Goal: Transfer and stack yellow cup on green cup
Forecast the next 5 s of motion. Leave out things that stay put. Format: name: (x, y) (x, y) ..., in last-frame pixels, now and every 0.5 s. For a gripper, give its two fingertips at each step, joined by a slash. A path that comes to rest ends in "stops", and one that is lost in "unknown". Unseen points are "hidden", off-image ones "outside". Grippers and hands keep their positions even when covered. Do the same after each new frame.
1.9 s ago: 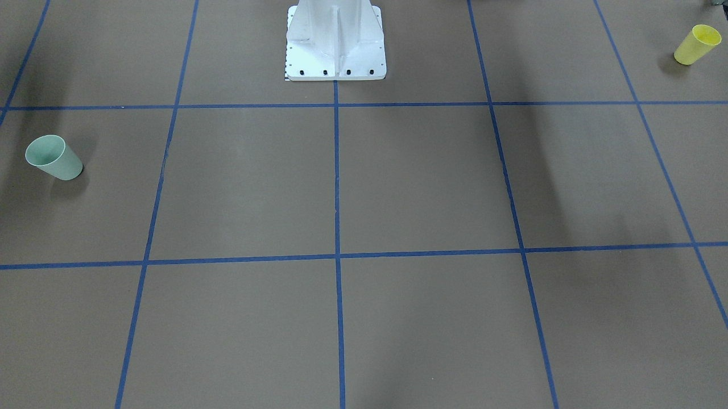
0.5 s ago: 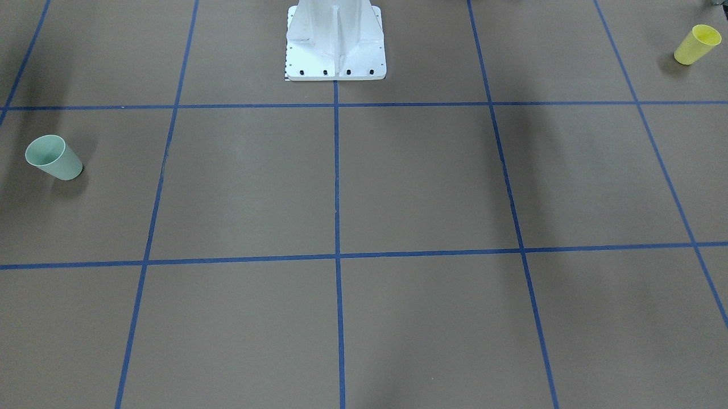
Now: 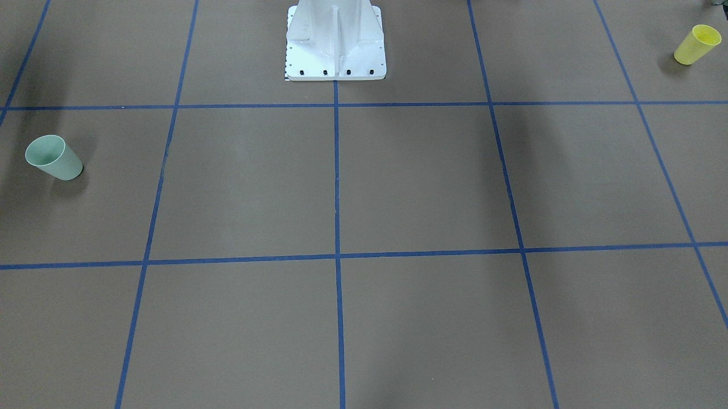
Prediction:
robot's left gripper: outside outside outside outside outside outside outside outside (704, 39)/outside (686, 42)/(716, 58) (685, 48)/(713, 63)

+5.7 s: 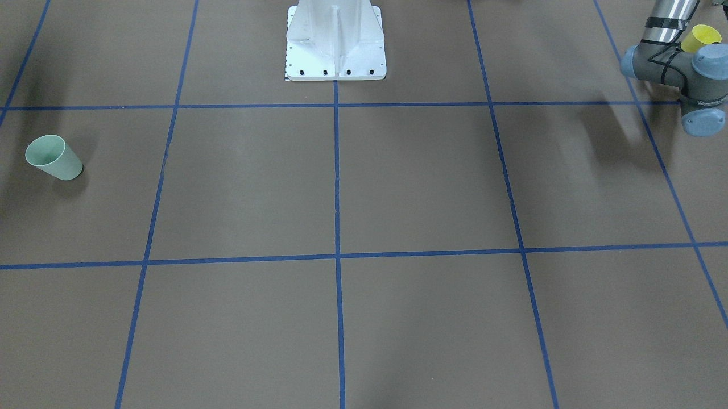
yellow cup: (696, 44) (696, 44) (696, 44) (699, 44) (704, 42) (715, 37) hidden hidden hidden hidden hidden
robot's left gripper: (676, 45)/(705, 57) (677, 44)/(706, 55) (682, 40)/(711, 50) (683, 38)/(712, 49) (685, 39)/(708, 48) (693, 35)/(712, 45) (726, 22)/outside outside outside outside outside

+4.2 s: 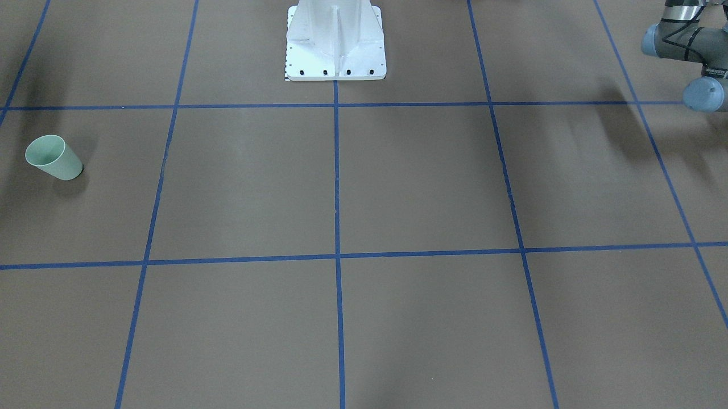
yellow cup: hidden hidden hidden hidden hidden (710, 199) (661, 174) (612, 149) (557, 152) (502, 159) (445, 158)
robot's left gripper: outside outside outside outside outside outside/(693, 207) (663, 199)/(631, 176) (606, 177)/(586, 146) (568, 171)/(559, 139) (523, 183)/(517, 151) (425, 181)/(421, 151)

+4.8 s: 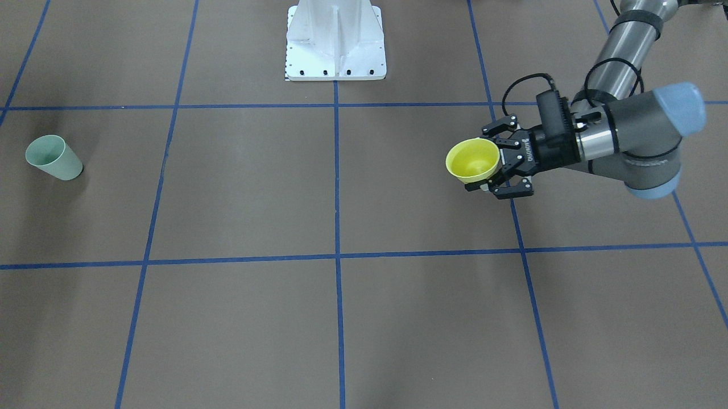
yellow cup: (472, 162) (414, 152) (360, 142) (354, 140) (348, 137) (342, 135) (344, 135) (344, 134) (339, 134) (334, 134) (271, 160)
robot's left gripper: (470, 187)/(465, 156) (386, 173)/(383, 142) (355, 166)/(352, 135) (345, 161)/(343, 131) (339, 159)/(336, 129) (338, 158)/(336, 127) (339, 158)/(336, 127) (340, 156)/(338, 126) (337, 152)/(335, 122) (338, 153)/(335, 114) (344, 163)/(337, 121)
robot's right gripper: outside (31, 163)/outside (188, 141)/(144, 155) (288, 122)/(242, 133) (341, 123)/(293, 130) (348, 127)/(301, 132) (338, 133)/(293, 138) (340, 137)/(297, 141) (329, 136)/(322, 137) (317, 140)/(315, 140) (291, 138)/(289, 138)

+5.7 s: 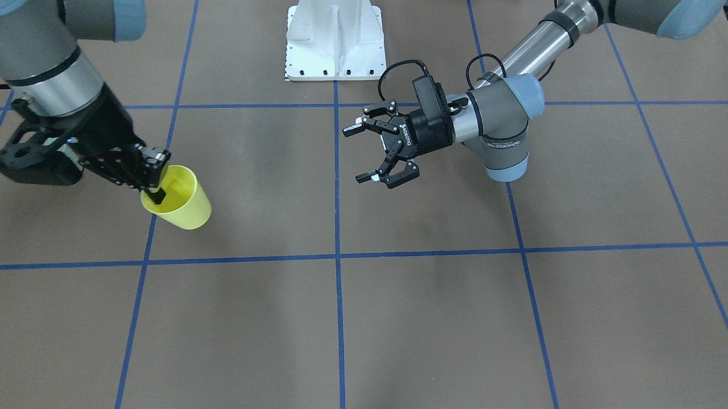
yellow cup: (177, 198) (53, 214) hidden hidden hidden hidden (0, 151) (2, 145) (10, 143) (18, 142) (27, 143)
robot's left gripper: (359, 179)/(347, 137) (420, 231)/(397, 187) (534, 274)/(498, 229) (649, 273)/(606, 239) outside/(726, 240) outside outside outside outside stops
robot's right gripper: (165, 198)/(162, 198) (30, 219)/(27, 219) outside outside outside outside outside outside outside outside (9, 147)/(7, 147)

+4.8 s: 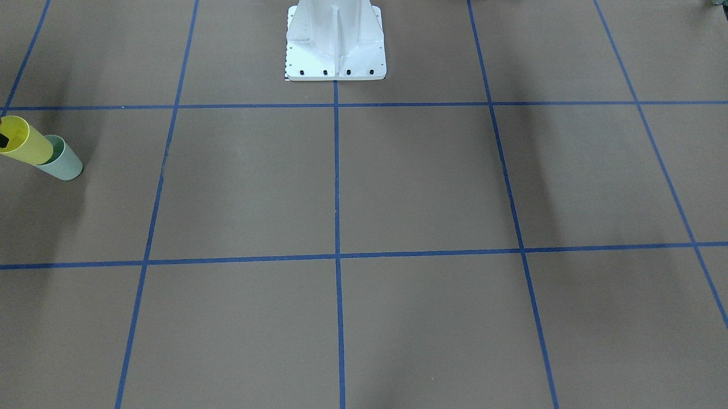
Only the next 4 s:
yellow cup: (23, 141) (33, 145) (43, 149) stops
robot's right gripper: (2, 146)/(0, 147) (11, 146)/(9, 147) (22, 146)/outside (3, 146)/outside outside outside stops

